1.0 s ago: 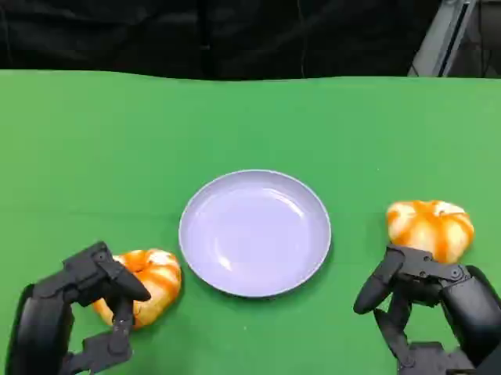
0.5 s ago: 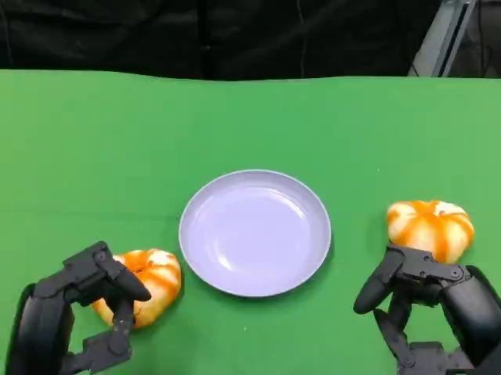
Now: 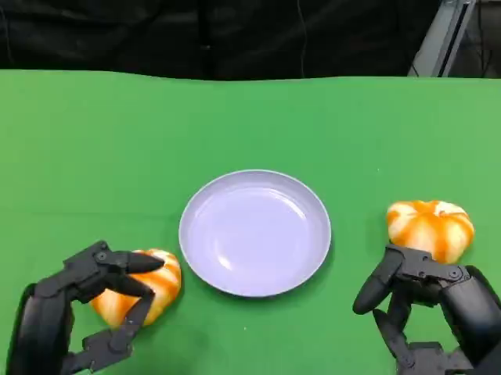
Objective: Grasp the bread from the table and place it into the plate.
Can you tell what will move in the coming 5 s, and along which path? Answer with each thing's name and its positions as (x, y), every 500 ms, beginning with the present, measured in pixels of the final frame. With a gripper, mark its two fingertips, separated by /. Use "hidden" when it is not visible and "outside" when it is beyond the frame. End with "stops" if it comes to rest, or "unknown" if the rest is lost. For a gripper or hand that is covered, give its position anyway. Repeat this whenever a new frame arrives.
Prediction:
orange-striped bread ring: (137, 288) (137, 288) (137, 285) (138, 282) (136, 275) (130, 252) (160, 207) (235, 195) (241, 219) (232, 214) (230, 213)
left gripper: (152, 292)/(164, 262) (156, 336)/(139, 227) (153, 327)/(144, 235) (151, 319)/(149, 243) (148, 306)/(152, 246) (146, 278)/(144, 232) (171, 244)/(174, 195) (239, 232)/(250, 186) (231, 256)/(271, 181) (211, 261)/(244, 176) (188, 274)/(217, 211)

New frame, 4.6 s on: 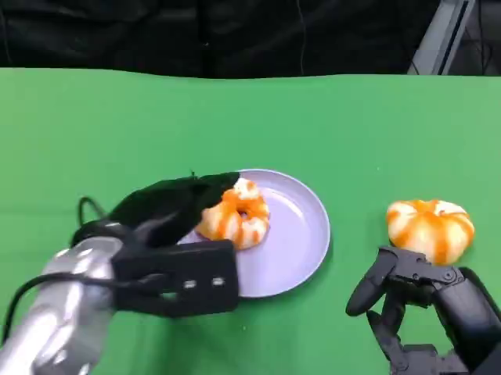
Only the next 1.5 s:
left gripper: (207, 262)/(239, 175) (183, 278)/(212, 220) (158, 293)/(185, 265) (133, 309)/(157, 309)

